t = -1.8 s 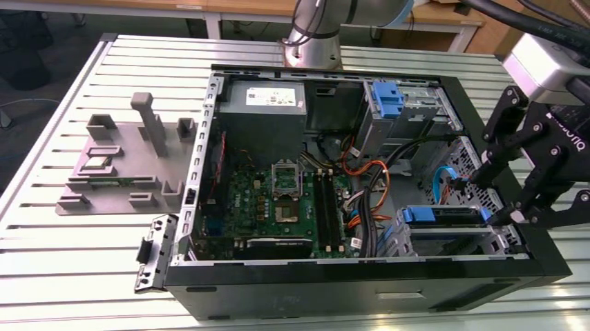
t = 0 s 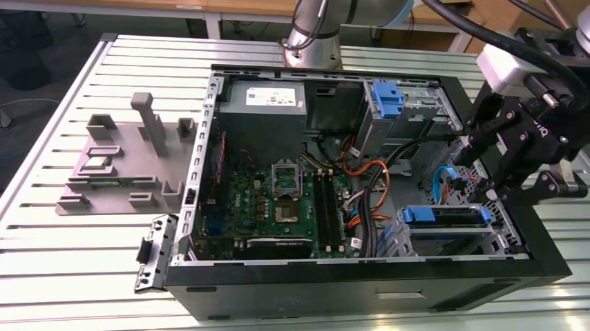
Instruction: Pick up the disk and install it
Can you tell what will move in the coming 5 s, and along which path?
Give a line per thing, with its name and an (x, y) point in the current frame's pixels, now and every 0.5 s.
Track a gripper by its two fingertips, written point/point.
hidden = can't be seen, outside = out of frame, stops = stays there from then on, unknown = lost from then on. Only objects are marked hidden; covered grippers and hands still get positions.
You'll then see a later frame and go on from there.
black two-finger gripper: (454, 162)/(471, 200) (455, 163)/(471, 202) (454, 167)/(469, 205) (452, 172)/(467, 209) (450, 176)/(466, 211) (452, 181)/(462, 204) (453, 186)/(459, 200) (454, 190)/(457, 198) (454, 190)/(456, 198) (452, 191)/(454, 200) (450, 192)/(453, 201)

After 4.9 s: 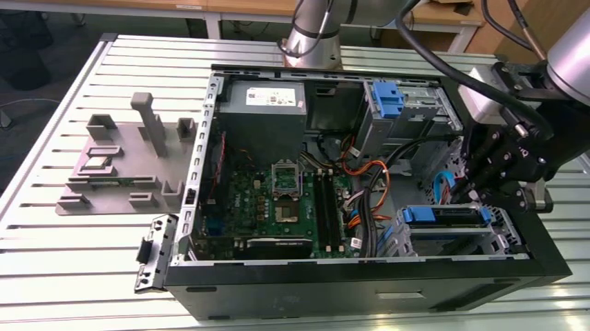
black power connector with orange wires: (449, 195) (448, 196) (448, 197) (446, 200) (446, 201) (445, 202) stops
black two-finger gripper: (450, 192)/(453, 201) (449, 193)/(452, 202) (448, 194)/(451, 203) (447, 197)/(450, 206) (446, 198)/(449, 207) (446, 199)/(449, 208) (445, 200)/(448, 210) stops

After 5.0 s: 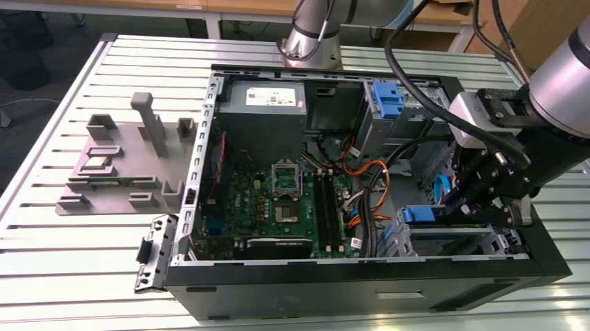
black power connector with orange wires: (443, 206) (448, 198) (453, 191) (456, 187) (456, 187) (456, 187) (457, 185) (459, 184) stops
black two-finger gripper: (442, 203)/(445, 213) (447, 198)/(450, 208) (452, 193)/(455, 203) (454, 191)/(458, 201) (454, 190)/(458, 200) (454, 190)/(458, 200) (456, 188)/(460, 198) (458, 186)/(461, 196) (459, 183)/(463, 193) (461, 180)/(464, 191) (462, 177)/(466, 188)

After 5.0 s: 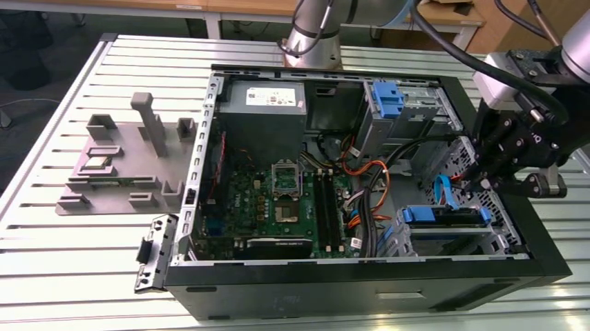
black two-finger gripper: (462, 177)/(466, 188) (464, 175)/(467, 186) (466, 173)/(469, 184) (468, 171)/(471, 182) (470, 170)/(474, 181) (473, 172)/(477, 182) (474, 173)/(478, 183) (474, 174)/(478, 184) (474, 174)/(477, 184) (473, 175)/(476, 185) (468, 179)/(470, 189)

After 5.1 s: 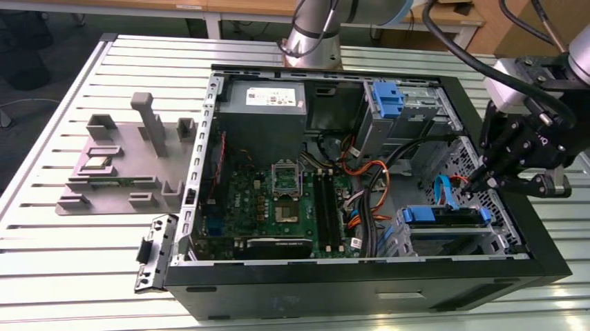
black power connector with orange wires: (462, 187) (461, 191) (460, 194) stops
black two-finger gripper: (466, 180)/(469, 190) (466, 189)/(469, 199) (465, 196)/(468, 205) (464, 198)/(467, 207) (464, 200)/(466, 209) stops

